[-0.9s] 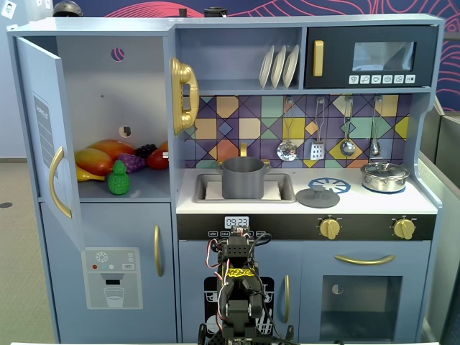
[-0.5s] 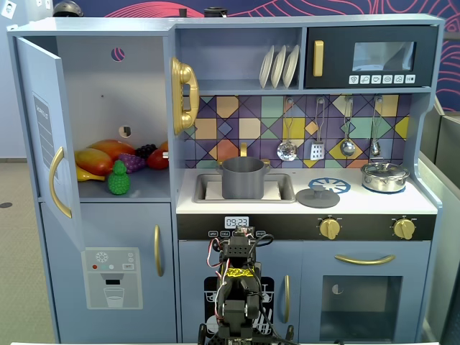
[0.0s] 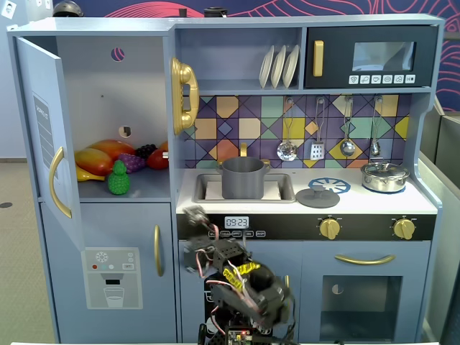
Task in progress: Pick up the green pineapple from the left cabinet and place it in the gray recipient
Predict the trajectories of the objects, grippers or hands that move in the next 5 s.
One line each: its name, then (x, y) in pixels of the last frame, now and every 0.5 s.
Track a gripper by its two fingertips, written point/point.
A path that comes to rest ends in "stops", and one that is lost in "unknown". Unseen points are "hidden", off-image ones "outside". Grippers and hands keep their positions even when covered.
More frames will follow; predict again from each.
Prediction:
green toy pineapple: (119, 178) (119, 178) (119, 178) (128, 177) (151, 174) (165, 172) hidden hidden hidden (240, 181) (239, 181)
black robot gripper: (185, 249)/(192, 245) (147, 215)/(165, 209) (117, 192)/(143, 185) (116, 185)/(142, 178) (137, 181)/(161, 172) (178, 164)/(200, 158) (226, 148)/(247, 145) (230, 171)/(252, 167) (229, 218)/(244, 217) (234, 250)/(242, 250) (234, 249)/(242, 249)

